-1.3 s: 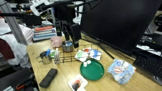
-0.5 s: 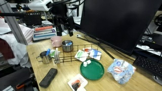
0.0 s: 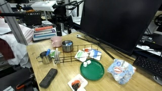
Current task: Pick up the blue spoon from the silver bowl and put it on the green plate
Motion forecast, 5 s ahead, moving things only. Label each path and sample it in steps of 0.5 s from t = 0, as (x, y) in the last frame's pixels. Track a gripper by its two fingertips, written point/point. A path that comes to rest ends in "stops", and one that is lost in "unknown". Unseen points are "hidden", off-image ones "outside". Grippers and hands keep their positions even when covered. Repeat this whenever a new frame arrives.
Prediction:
black two-finger gripper: (59, 31)/(70, 34) (57, 32)/(68, 34) (55, 32)/(66, 33) (54, 33)/(65, 34) (54, 34)/(66, 34) (56, 38)/(67, 36) (59, 41)/(68, 39) (61, 43)/(70, 41) (62, 44)/(71, 42) (63, 44)/(71, 42) (64, 44)/(71, 43)

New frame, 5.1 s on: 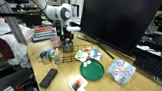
blue-handled spoon: (68, 45) (69, 45) (69, 45) (69, 45) (70, 44) (71, 43) (73, 39) (78, 36) (83, 37) (80, 37) (83, 43)
black two-finger gripper: (64, 44)/(71, 43) (65, 45)/(71, 43) (66, 45)/(71, 43) (67, 45)/(71, 44) (68, 45)/(71, 44) (70, 43)/(72, 42) (72, 40)/(74, 39) (76, 37)/(79, 36) (81, 38)/(85, 38) (79, 39)/(82, 39) (82, 44)/(85, 45)

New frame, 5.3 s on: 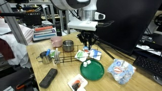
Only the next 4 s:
blue-handled spoon: (87, 48) (87, 52) (87, 56) (88, 61) (90, 66) (92, 67) (91, 69) stops
black two-finger gripper: (86, 49)/(89, 50) (87, 53)/(89, 54) (87, 56)/(89, 58) (88, 61)/(90, 63) (90, 66)/(92, 68) (92, 66)/(94, 68) (91, 64)/(97, 69) (89, 60)/(98, 67) (87, 58)/(96, 67)

